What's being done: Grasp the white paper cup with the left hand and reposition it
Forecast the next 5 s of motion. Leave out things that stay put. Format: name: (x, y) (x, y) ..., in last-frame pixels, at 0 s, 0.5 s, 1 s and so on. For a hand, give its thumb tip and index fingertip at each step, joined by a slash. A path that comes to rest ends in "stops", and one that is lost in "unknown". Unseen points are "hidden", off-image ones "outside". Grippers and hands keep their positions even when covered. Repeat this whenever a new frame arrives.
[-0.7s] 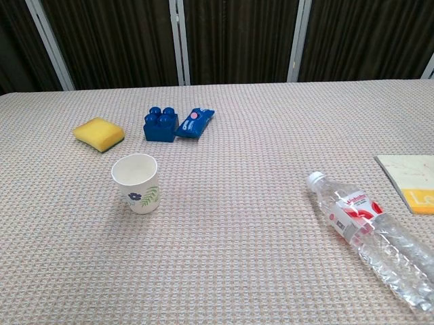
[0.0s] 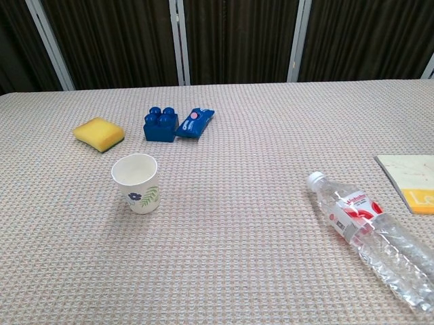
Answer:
white floral paper cup: (137, 183) (137, 183) (137, 183) (136, 182) (141, 183) (133, 189) (107, 192) (106, 192) (104, 195) (110, 191) (128, 181)
robot hand: outside (37, 179)/(78, 112) (94, 196)/(129, 138) (118, 193)/(139, 152) (130, 190)/(140, 160) (120, 199)/(131, 166) (97, 203)/(119, 162) (107, 203)/(131, 163) (113, 209)/(133, 180) (122, 203)/(136, 177) (142, 188)/(149, 158)

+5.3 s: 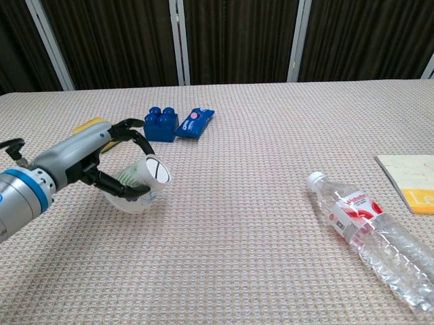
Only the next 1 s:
white floral paper cup: (136, 184) (121, 205) (111, 204)
robot hand: (150, 189)/(153, 158) (120, 215)/(123, 176) (92, 227)/(89, 165)

